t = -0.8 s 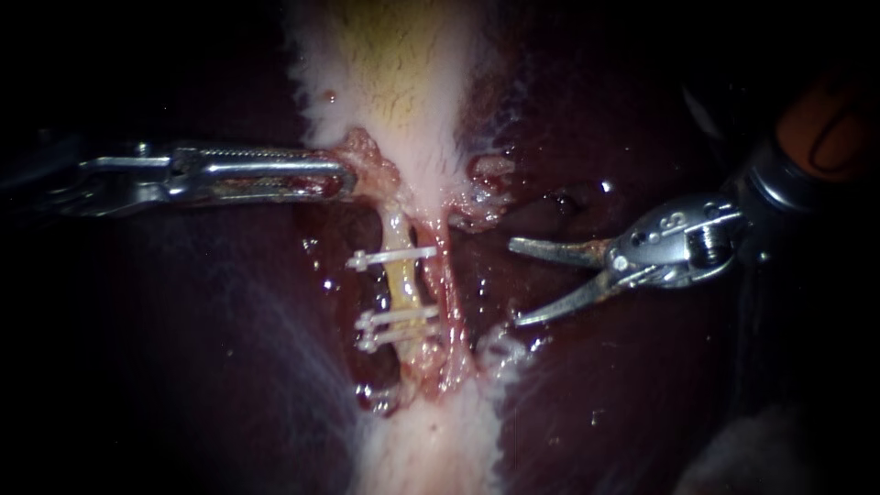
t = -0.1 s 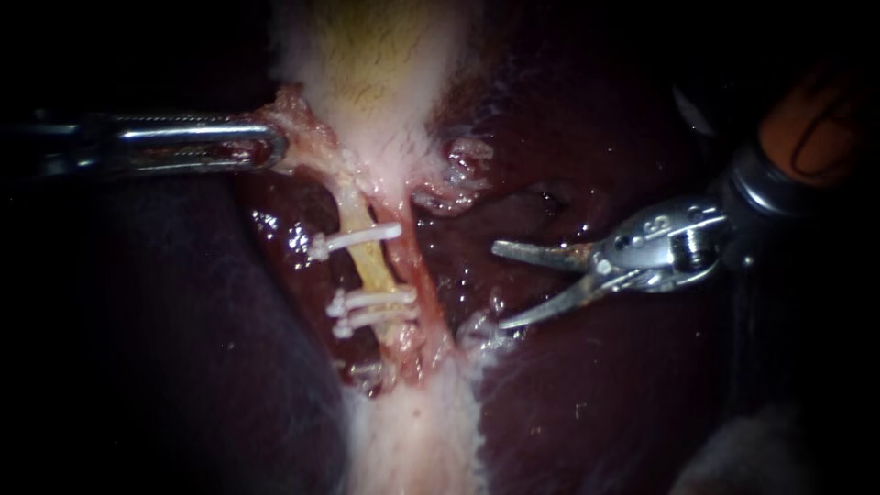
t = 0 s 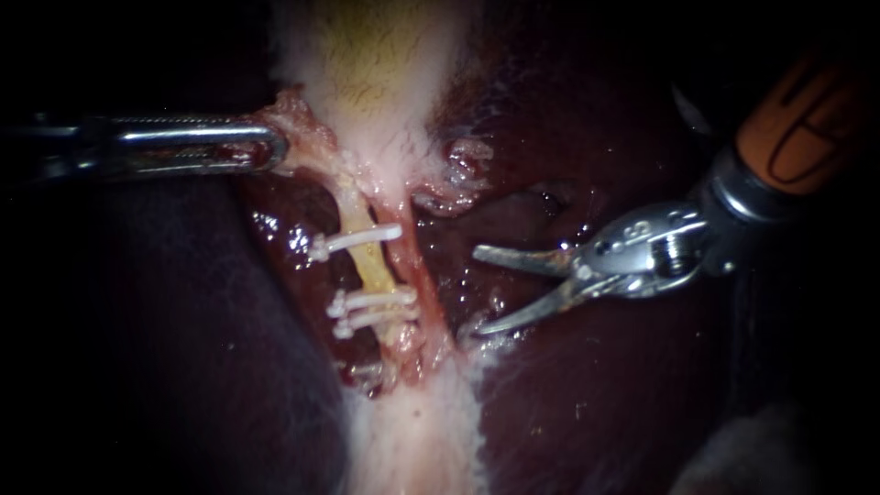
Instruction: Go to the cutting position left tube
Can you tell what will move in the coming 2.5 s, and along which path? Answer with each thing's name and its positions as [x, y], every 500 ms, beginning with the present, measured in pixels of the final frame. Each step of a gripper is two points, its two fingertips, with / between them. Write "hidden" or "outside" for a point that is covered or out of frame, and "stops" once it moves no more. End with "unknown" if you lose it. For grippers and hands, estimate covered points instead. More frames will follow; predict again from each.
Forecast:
yellowish tube with white clips: [371, 268] [372, 270] [372, 272] [368, 274] [359, 281] [351, 289]
left gripper: [287, 143]/[282, 155] [290, 151]/[285, 163] [293, 158]/[288, 169] stops
right gripper: [473, 253]/[477, 331] [419, 254]/[420, 330] [372, 253]/[366, 324] [351, 253]/[329, 309] [321, 272]/[298, 336] [278, 287]/[283, 357]

